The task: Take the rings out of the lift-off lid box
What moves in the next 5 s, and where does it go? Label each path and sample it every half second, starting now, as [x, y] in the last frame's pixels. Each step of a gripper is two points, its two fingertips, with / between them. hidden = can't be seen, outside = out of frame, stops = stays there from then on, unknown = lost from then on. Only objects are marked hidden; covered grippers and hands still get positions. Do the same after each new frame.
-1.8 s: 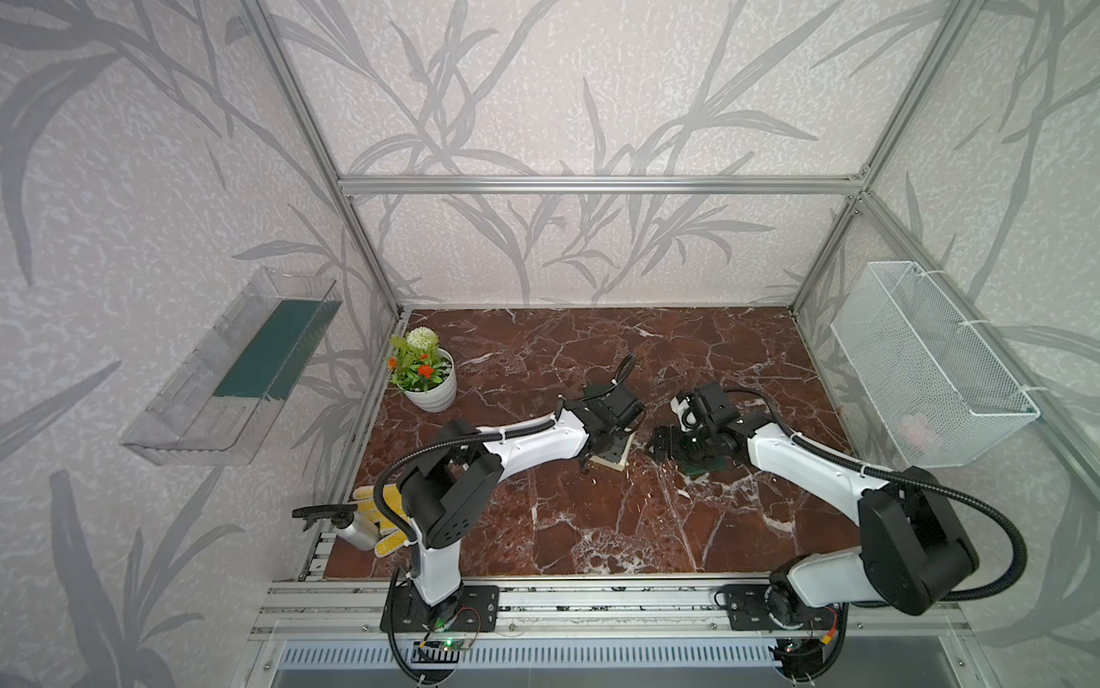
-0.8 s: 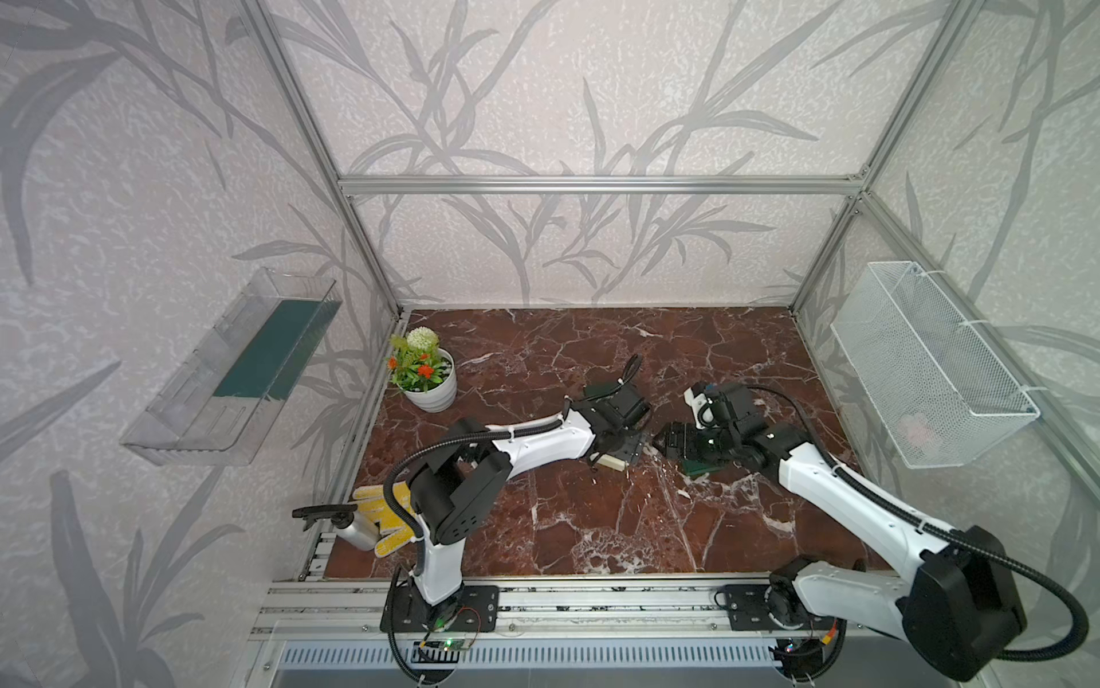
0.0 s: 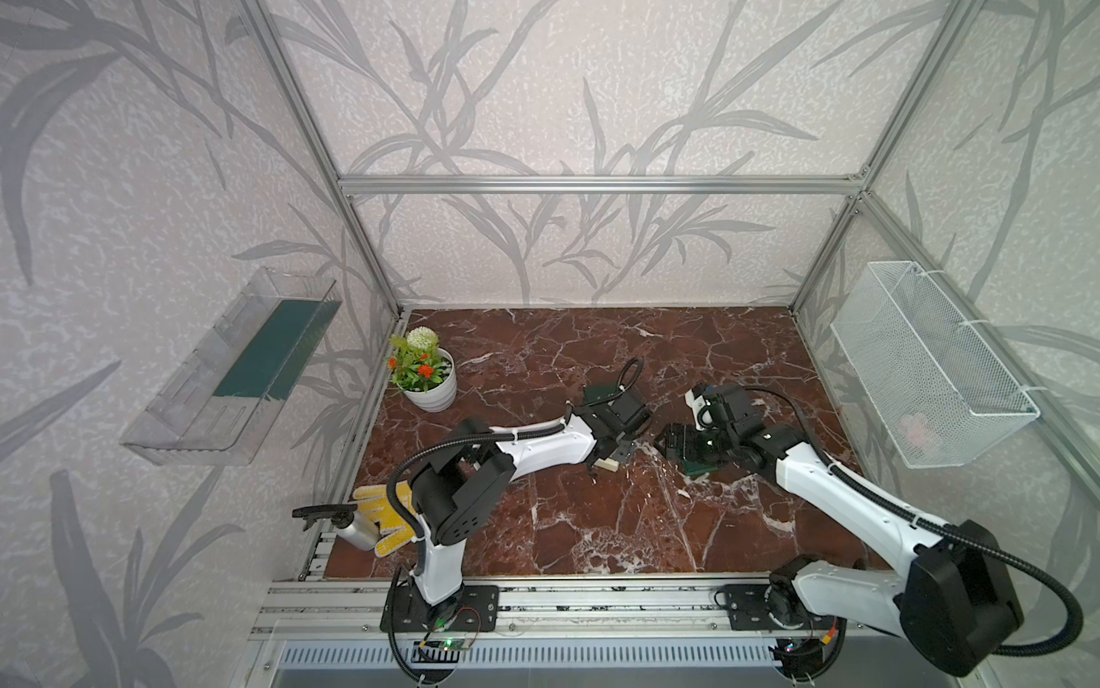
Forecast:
cream box lid: [612, 449] [607, 448] [578, 439] [532, 420] stops
cream box base with black insert: [610, 452] [605, 452] [578, 442] [532, 423] [526, 422] [524, 421] [524, 421] [524, 421] [524, 421] hidden hidden
green box lid: [603, 404] [603, 404] [603, 404] [603, 404] [603, 404] [603, 404] [607, 404] [605, 404] [604, 406] [585, 435] [593, 438]
green box base with black insert: hidden hidden hidden [603, 408] [603, 408] [603, 408] [607, 408] [605, 408] [604, 410] [585, 439] [593, 441]
robot's left gripper: [595, 435]/[624, 446] [591, 434]/[618, 444] [559, 426]/[585, 432] [519, 409]/[546, 410] [539, 398]/[575, 395] [583, 396]/[619, 392] [589, 394]/[627, 388] [589, 402]/[622, 398] [589, 403]/[618, 401] [572, 432]/[602, 430] [585, 435]/[614, 433]
robot's right gripper: [655, 443]/[687, 448] [650, 433]/[682, 439] [645, 423]/[677, 430] [637, 414]/[669, 422] [636, 418]/[670, 424] [646, 430]/[681, 433] [659, 450]/[694, 453] [664, 457]/[699, 462] [661, 460]/[695, 466] [651, 459]/[678, 469] [642, 453]/[660, 463]

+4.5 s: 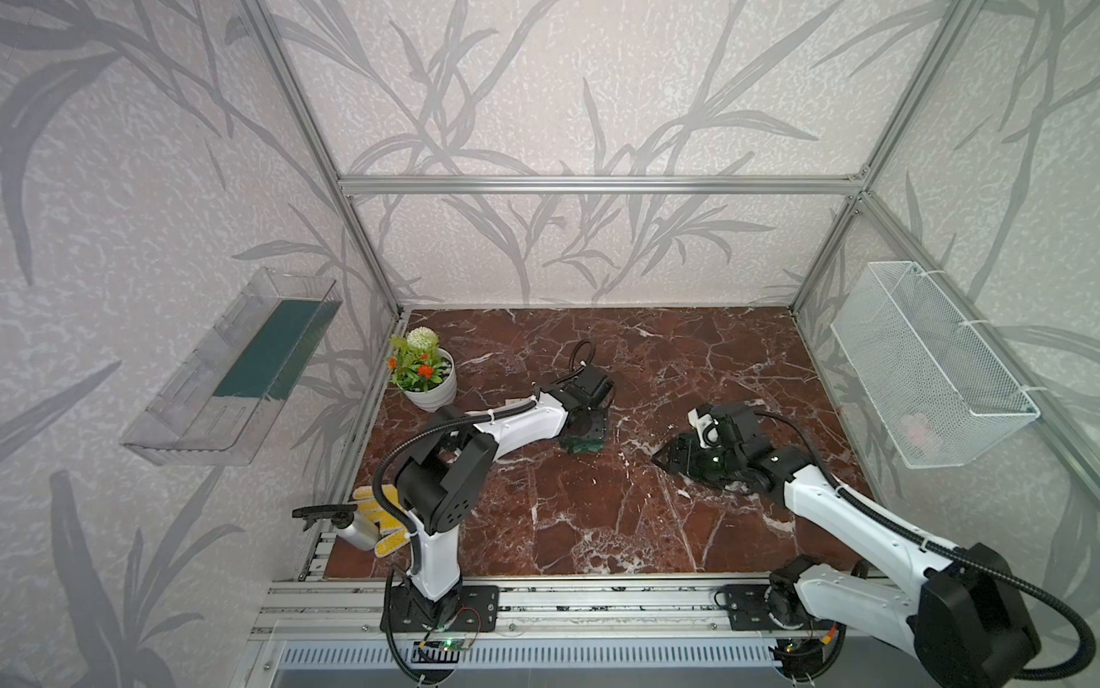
green box lid: [584, 435] [592, 438] [600, 440] [603, 441] [603, 442] [603, 442] [603, 442] [608, 435] [600, 435] [568, 439] [548, 461]
green box base with black insert: [584, 439] [592, 441] [600, 443] [603, 444] stops
robot's left gripper: [573, 430]/[602, 429] [584, 435]/[614, 433] [591, 437]/[620, 435] [595, 439]/[623, 436] [596, 440]/[623, 437] [596, 441]/[624, 437] [596, 440]/[623, 436] [602, 426]/[628, 422] [593, 436]/[620, 432] [547, 439]/[578, 438] [533, 458]/[565, 459]
robot's right gripper: [652, 459]/[679, 470] [642, 454]/[662, 464] [631, 443]/[645, 451] [626, 444]/[639, 450] [625, 448]/[637, 454] [624, 448]/[636, 454] [623, 449]/[635, 454] [627, 457]/[640, 462] [637, 460]/[651, 465] [641, 456]/[657, 458] [615, 448]/[630, 447]

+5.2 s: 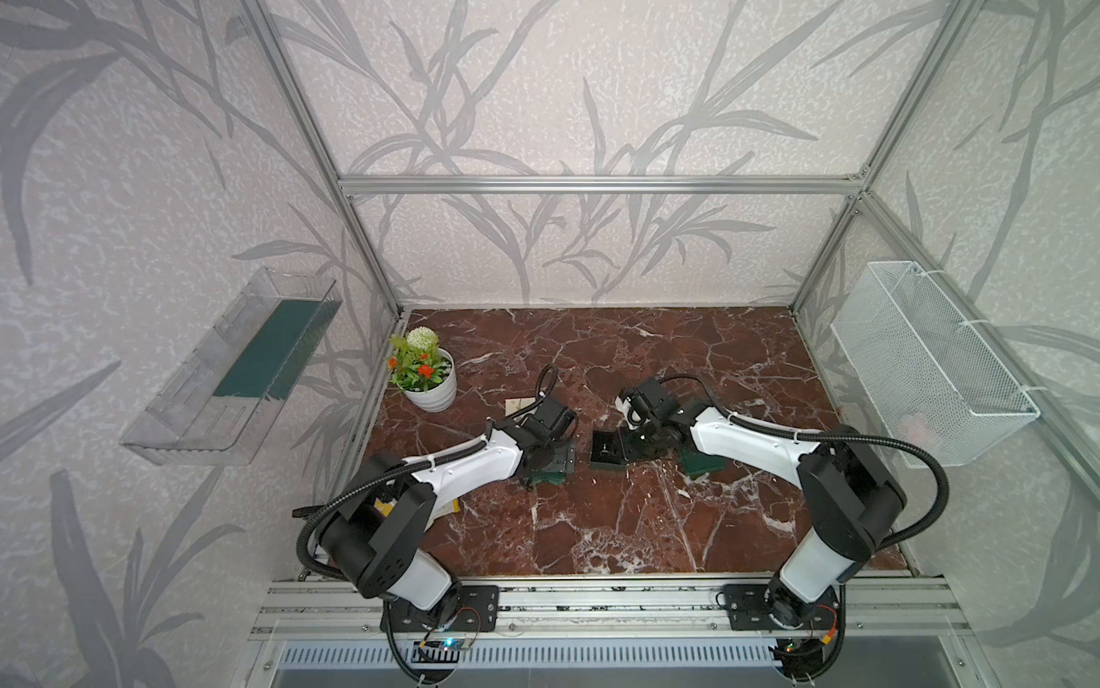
robot's left gripper: [533, 454]/[570, 456] [530, 441]/[572, 443] [530, 442]/[572, 444] [531, 445]/[572, 447] [534, 446]/[575, 449] [538, 446]/[579, 448] [540, 446]/[580, 448] [559, 420]/[598, 422] stops
robot's right gripper: [608, 455]/[623, 453] [603, 456]/[617, 453] [601, 454]/[612, 450] [602, 454]/[608, 452] [605, 453]/[606, 452] [605, 453]/[606, 453] [614, 440]/[614, 440] [698, 428]/[698, 428] [738, 445]/[739, 445] [729, 449]/[729, 449] [726, 448]/[731, 450]

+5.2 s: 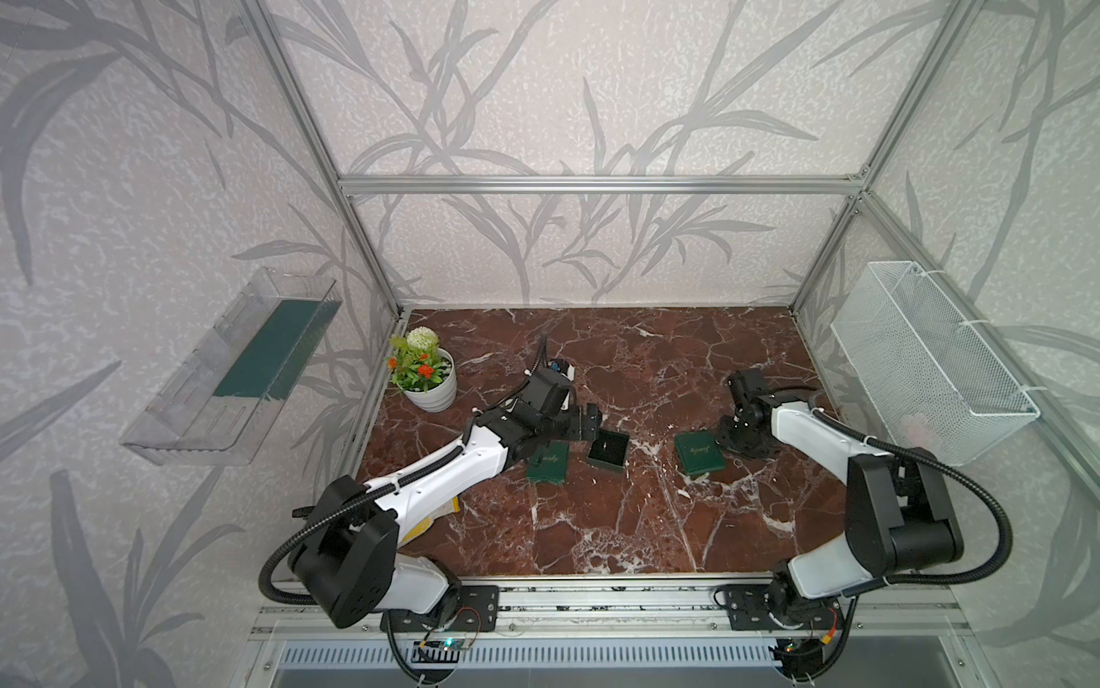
robot's left gripper: [563, 415]/[602, 417] [559, 420]/[598, 421] [544, 436]/[583, 436] [537, 435]/[576, 433] [535, 438]/[574, 436] [542, 444]/[580, 440] [555, 442]/[590, 439] [565, 445]/[596, 442] stops
robot's right gripper: [724, 445]/[735, 449] [681, 429]/[693, 432] [608, 441]/[616, 442] [593, 441]/[602, 441] [601, 445]/[602, 445] [605, 445]/[605, 445] [604, 444]/[604, 444] [600, 444]/[601, 444] [602, 440]/[602, 440] [604, 436]/[604, 436] [614, 428]/[614, 428]

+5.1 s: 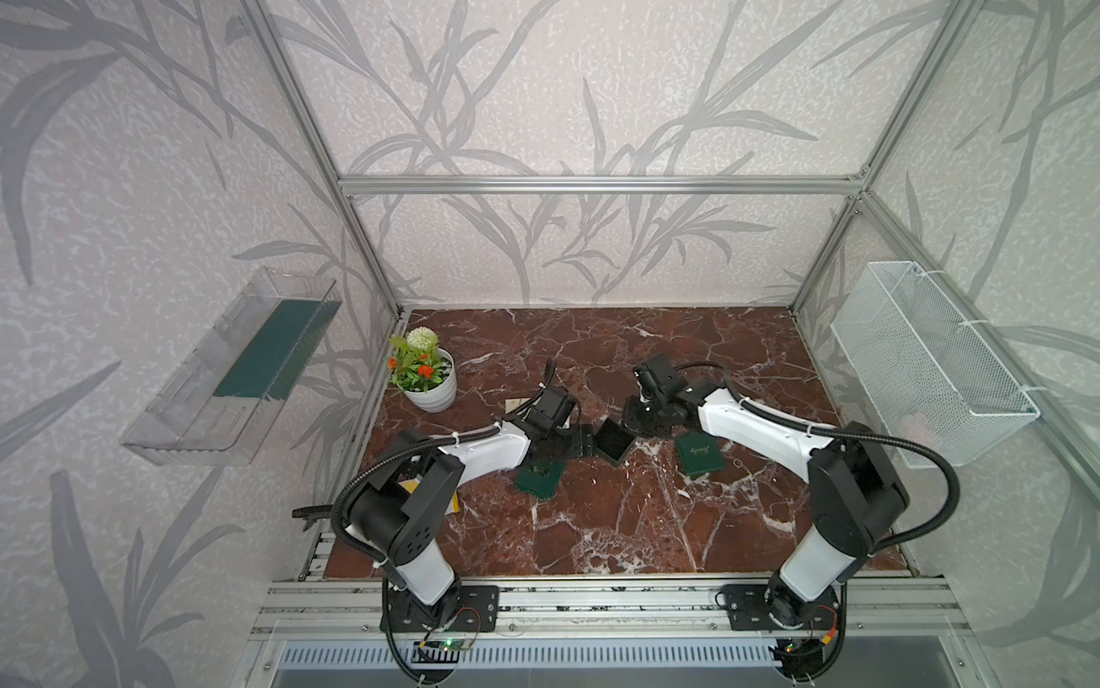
green box lid: [540, 475] [540, 475] [540, 475] [540, 475] [540, 475] [540, 475] [542, 479] [547, 479] [566, 467] [597, 450] [617, 447]
robot's left gripper: [566, 447]/[597, 444] [563, 419]/[599, 416] [556, 422]/[592, 419] [541, 430]/[580, 426] [515, 456]/[557, 456] [516, 464]/[557, 469] [524, 470]/[562, 476] [529, 471]/[562, 477] [549, 461]/[580, 469] [587, 440]/[617, 451] [599, 432]/[627, 447]
robot's right gripper: [626, 425]/[626, 425] [720, 427]/[720, 427] [732, 451]/[733, 451] [724, 452]/[737, 456] [712, 430]/[751, 443] [696, 448]/[731, 461] [694, 449]/[727, 461] [692, 451]/[724, 464] [681, 464]/[711, 477] stops

